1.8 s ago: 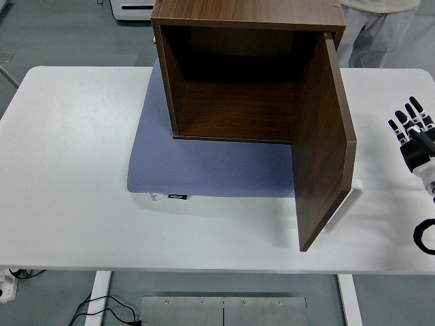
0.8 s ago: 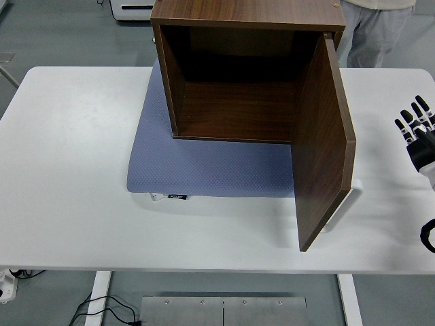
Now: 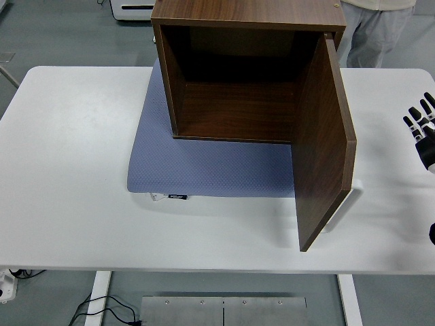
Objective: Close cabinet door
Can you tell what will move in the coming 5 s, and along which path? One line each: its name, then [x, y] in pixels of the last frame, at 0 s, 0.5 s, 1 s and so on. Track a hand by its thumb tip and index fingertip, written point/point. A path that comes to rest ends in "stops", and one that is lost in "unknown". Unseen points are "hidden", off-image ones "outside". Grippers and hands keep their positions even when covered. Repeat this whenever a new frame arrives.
wooden cabinet door with white handle: [323, 140] [323, 140] [323, 140] [323, 140] [323, 140] [323, 140] [323, 140] [323, 140] [323, 140] [320, 140] [298, 137]
black and white robot hand: [411, 108]/[425, 93] [415, 109]/[430, 95] [425, 111]/[434, 96] outside outside outside [396, 234]/[389, 185] [368, 241]/[360, 190] [341, 237]/[334, 186] [325, 221]/[319, 170] [311, 211]/[298, 154]

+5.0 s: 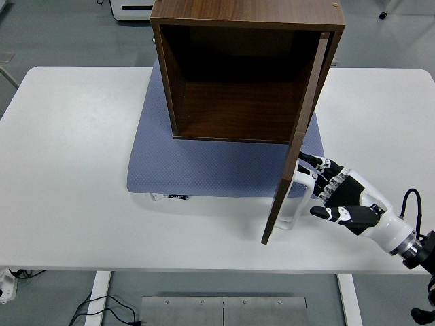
wooden cabinet door with white handle: [298, 137] [278, 128] [262, 119] [256, 113] [251, 106] [247, 97] [245, 87] [247, 83] stops
black and white robot hand: [311, 211]/[298, 154] [290, 205]/[274, 148] [269, 201]/[250, 143] [249, 200]/[228, 142] [233, 185]/[211, 133] [218, 166]/[199, 119] [208, 134]/[198, 92] [215, 119]/[210, 84] [222, 114]/[220, 81] [235, 132]/[225, 90] [257, 153]/[243, 104]

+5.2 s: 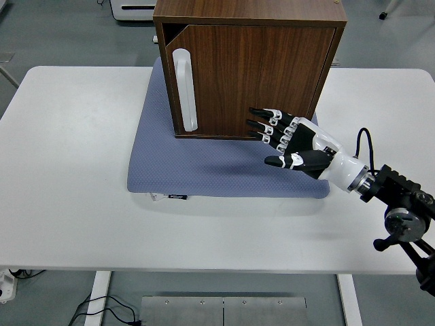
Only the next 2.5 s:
black and white robot hand: [264, 160]/[249, 109] [317, 155]/[305, 104] [347, 135]/[345, 91] [355, 113]/[365, 82] [355, 93]/[370, 75] [355, 88]/[372, 75]

